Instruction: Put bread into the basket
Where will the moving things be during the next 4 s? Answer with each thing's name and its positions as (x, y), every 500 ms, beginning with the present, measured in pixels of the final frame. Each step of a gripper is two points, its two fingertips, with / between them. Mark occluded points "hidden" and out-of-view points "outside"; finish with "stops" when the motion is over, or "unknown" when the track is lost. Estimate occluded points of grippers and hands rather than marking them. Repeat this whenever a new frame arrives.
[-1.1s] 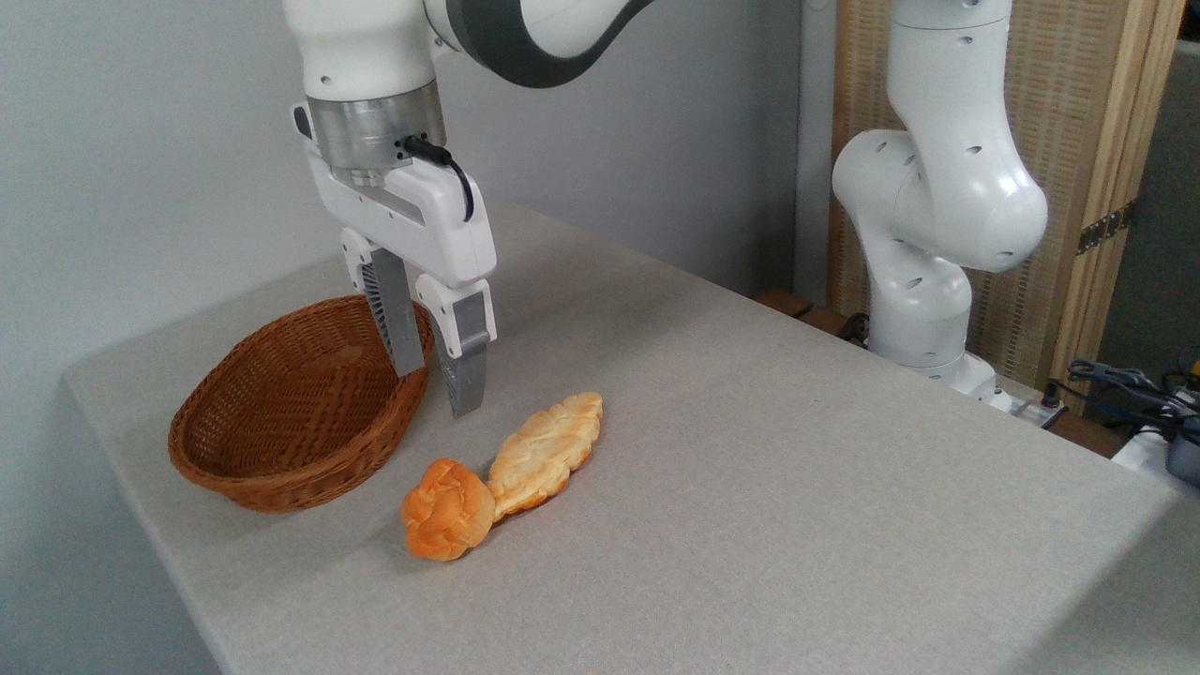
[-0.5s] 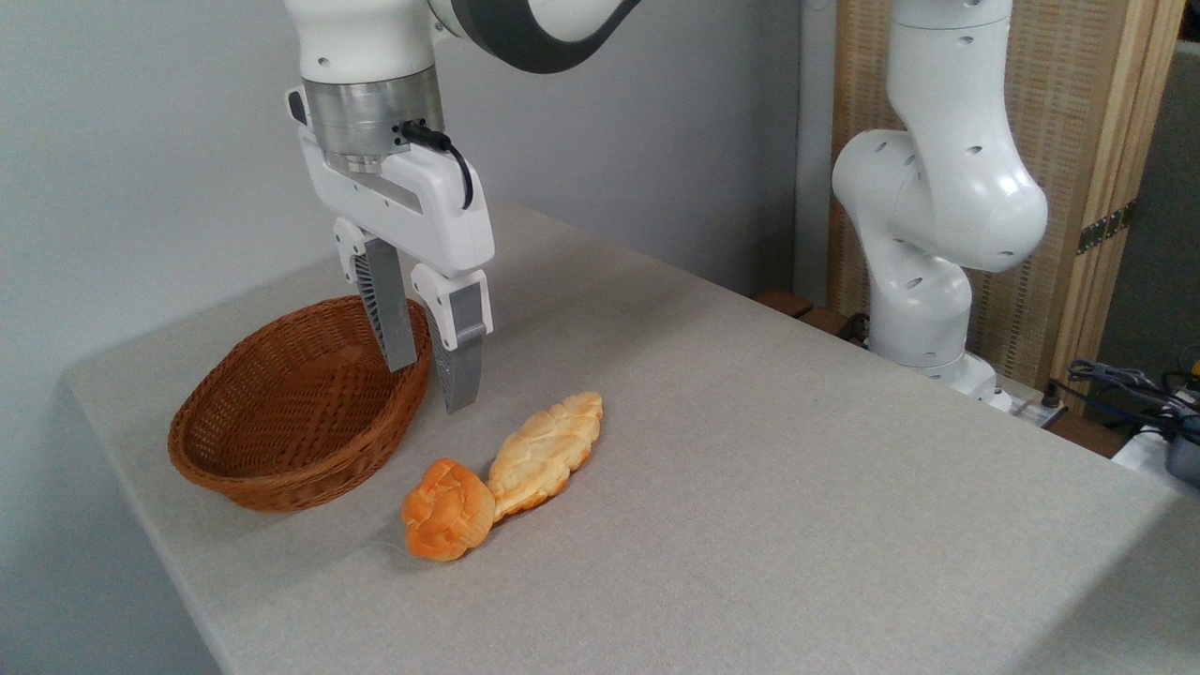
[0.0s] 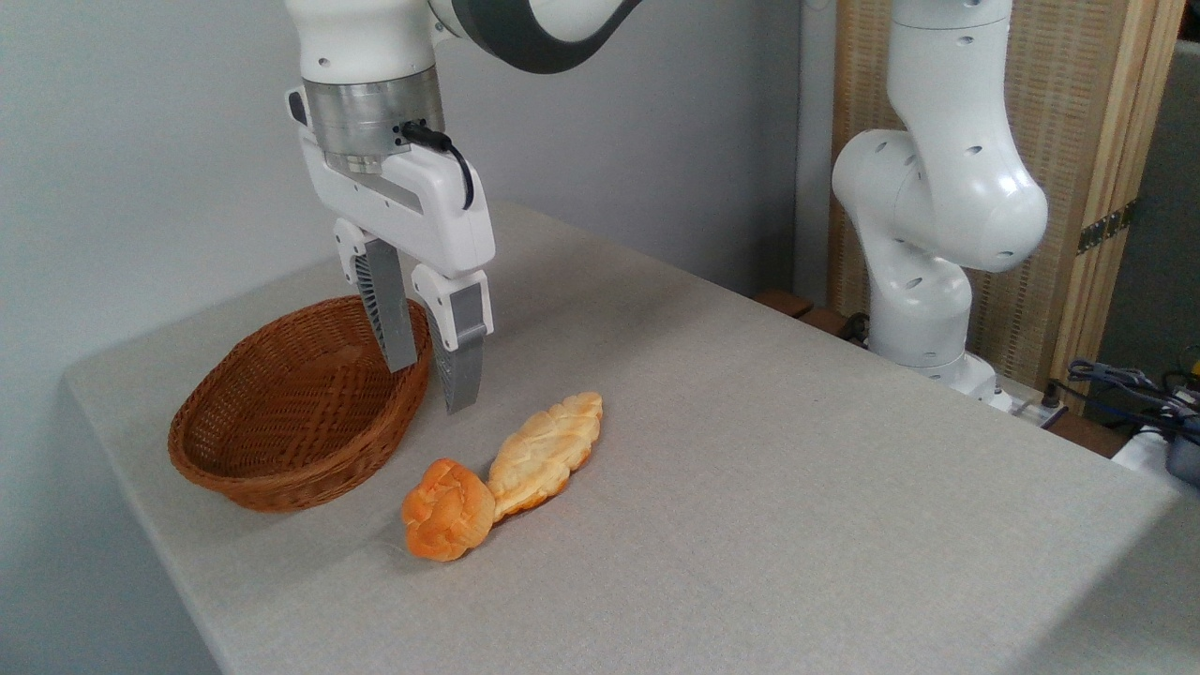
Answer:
round orange bread roll: (448, 510) (448, 510) (448, 510) (450, 511) (448, 513) (389, 465) (294, 383) (282, 395) (304, 398)
robot gripper: (401, 366)/(459, 409) (411, 386)/(469, 429) (414, 447)/(470, 493) (414, 479)/(469, 527) (419, 488)/(460, 524) (367, 442)/(397, 468) (276, 360)/(302, 384) (262, 369)/(297, 402) (279, 362)/(328, 403)

